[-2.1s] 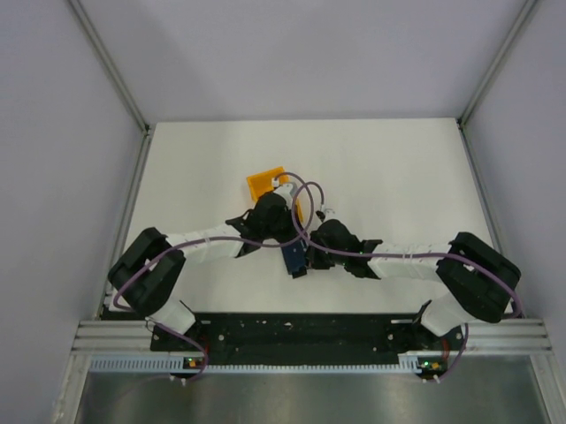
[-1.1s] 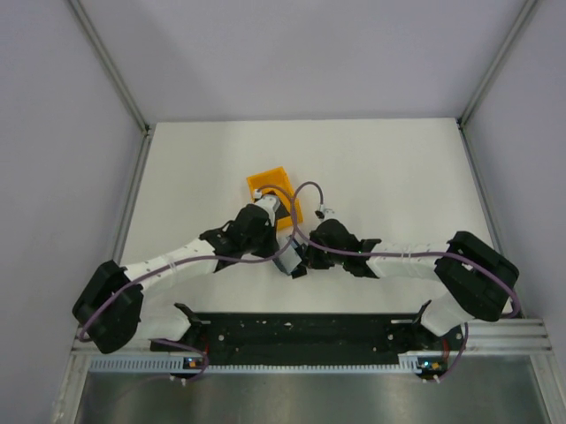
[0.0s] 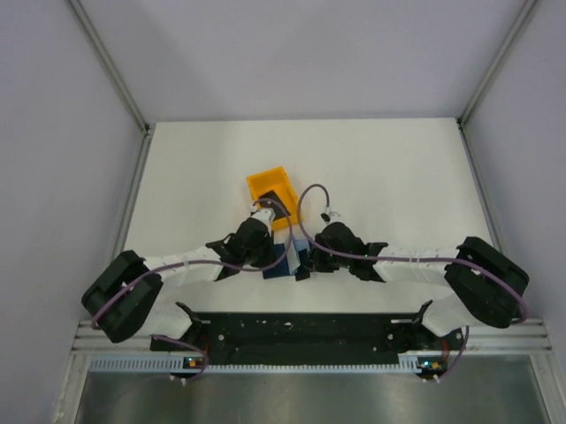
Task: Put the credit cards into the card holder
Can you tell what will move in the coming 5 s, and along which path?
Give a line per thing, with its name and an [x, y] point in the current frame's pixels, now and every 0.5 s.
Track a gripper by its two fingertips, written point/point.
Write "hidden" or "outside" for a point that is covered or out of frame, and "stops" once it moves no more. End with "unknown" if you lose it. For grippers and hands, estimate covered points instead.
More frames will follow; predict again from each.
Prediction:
blue card holder: [287, 260] [298, 258] [300, 257] [299, 257] [298, 254] stops
black credit card: [302, 265] [315, 269] [319, 265] [314, 258] [311, 258] stops
robot's left gripper: [276, 259]/[276, 259] [289, 259]/[289, 259] [289, 260]/[289, 260] [290, 260]/[290, 260] [287, 258]/[287, 258] [284, 250]/[284, 250] [295, 238]/[295, 238] [308, 229]/[308, 229] [306, 234]/[306, 234] [303, 236]/[303, 236] [299, 239]/[299, 239]
robot's right gripper: [305, 265]/[305, 265] [317, 268]/[317, 268] [322, 265]/[322, 265] [313, 258]/[313, 258] stops

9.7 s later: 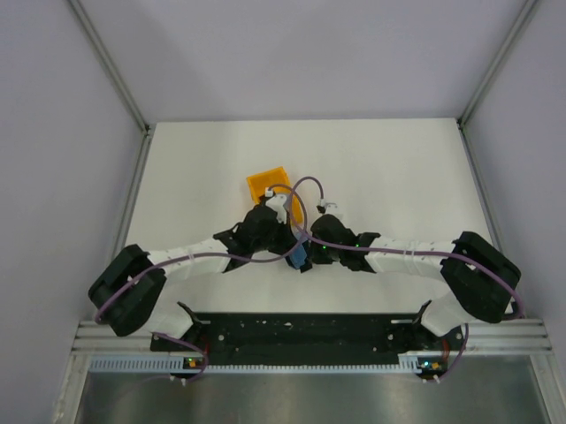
robot's left gripper: [298, 243]/[298, 243] [295, 246]/[295, 246] [292, 256]/[292, 256] [296, 255]/[296, 255] [296, 255]/[296, 255] [293, 255]/[293, 255] [282, 249]/[282, 249] [277, 254]/[277, 254] [278, 259]/[278, 259] [286, 255]/[286, 255] [294, 253]/[294, 253]
robot's right gripper: [307, 255]/[307, 255] [307, 255]/[307, 255] [310, 257]/[310, 257] [319, 252]/[319, 252] [309, 262]/[309, 262] [305, 259]/[305, 259] stops

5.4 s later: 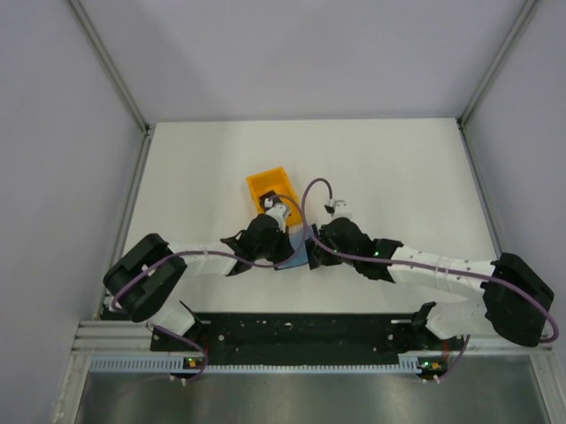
black credit card: [312, 254] [306, 258] [301, 256] [302, 256] [302, 256] [302, 256] [302, 256] [302, 256] [301, 256] [302, 256] [313, 253]
robot's left gripper: [294, 253]/[294, 253] [294, 253]/[294, 253] [294, 253]/[294, 253] [292, 253]/[292, 253] [281, 249]/[281, 249] [278, 252]/[278, 252] [279, 253]/[279, 253] [284, 251]/[284, 251] [288, 253]/[288, 253] stops
robot's right gripper: [313, 253]/[313, 253] [306, 256]/[306, 256] [301, 254]/[301, 254] [303, 254]/[303, 254] [304, 254]/[304, 254] [304, 254]/[304, 254] [304, 254]/[304, 254] [303, 254]/[303, 254] [302, 253]/[302, 253] [303, 254]/[303, 254] [313, 247]/[313, 247]

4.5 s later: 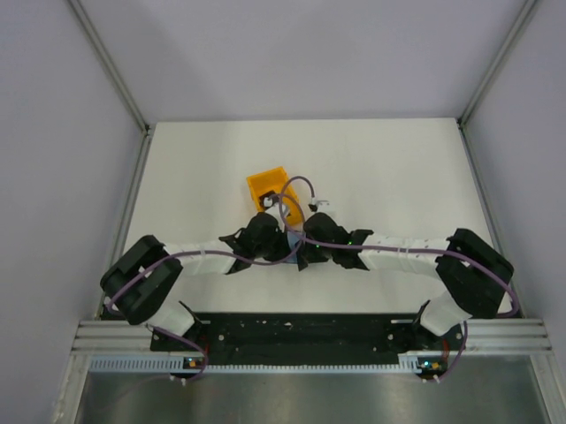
blue card holder: [296, 247] [299, 245] [302, 245] [305, 245] [306, 245] [306, 245] [306, 244] [302, 244] [312, 257] [321, 266] [320, 267]
black credit card: [302, 256] [314, 253] [321, 253] [328, 253] [328, 246] [317, 241] [312, 240] [309, 242] [316, 254] [322, 259] [317, 261]
robot's left gripper: [291, 253]/[291, 253] [293, 252]/[293, 252] [294, 251]/[294, 251] [311, 243]/[311, 243] [310, 247]/[310, 247] [299, 236]/[299, 236] [287, 238]/[287, 238] [285, 243]/[285, 243] [286, 266]/[286, 266] [286, 256]/[286, 256] [293, 252]/[293, 252]
robot's right gripper: [303, 254]/[303, 254] [314, 247]/[314, 247] [324, 251]/[324, 251] [324, 253]/[324, 253] [332, 239]/[332, 239] [318, 240]/[318, 240] [313, 239]/[313, 239] [311, 240]/[311, 240] [318, 260]/[318, 260] [327, 255]/[327, 255] [319, 261]/[319, 261]

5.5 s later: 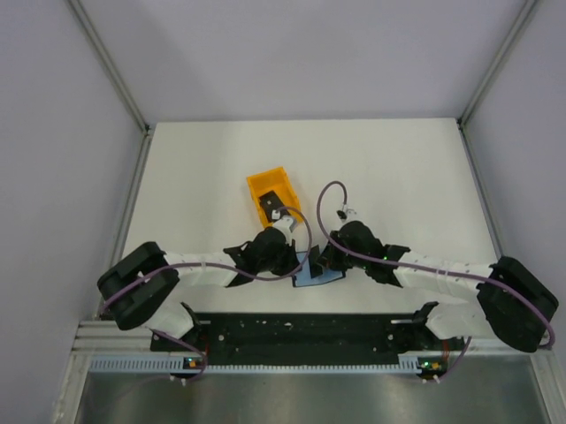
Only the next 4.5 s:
black credit card: [315, 261] [324, 260] [324, 268] [329, 262] [324, 256] [323, 263] [323, 263] [321, 261] stops
robot's right gripper: [317, 260]/[317, 260] [326, 258]/[326, 258] [326, 268]/[326, 268] [332, 260]/[332, 260] [327, 253]/[327, 253] [325, 263]/[325, 263] [324, 262]/[324, 262] [324, 259]/[324, 259] [319, 258]/[319, 258] [317, 260]/[317, 260]

